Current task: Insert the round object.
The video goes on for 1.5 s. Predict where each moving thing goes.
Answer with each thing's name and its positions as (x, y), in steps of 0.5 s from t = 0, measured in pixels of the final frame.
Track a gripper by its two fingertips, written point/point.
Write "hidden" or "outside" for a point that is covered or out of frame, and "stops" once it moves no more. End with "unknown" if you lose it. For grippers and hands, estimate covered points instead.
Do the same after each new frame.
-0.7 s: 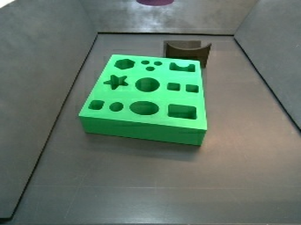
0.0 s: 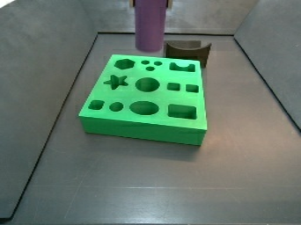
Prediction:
purple cylinder: (150, 20) (148, 47) (144, 64) (150, 71)
robot gripper: (132, 7)/(169, 8) (133, 42)/(165, 42) (128, 59)/(159, 59) (135, 66)/(165, 66)

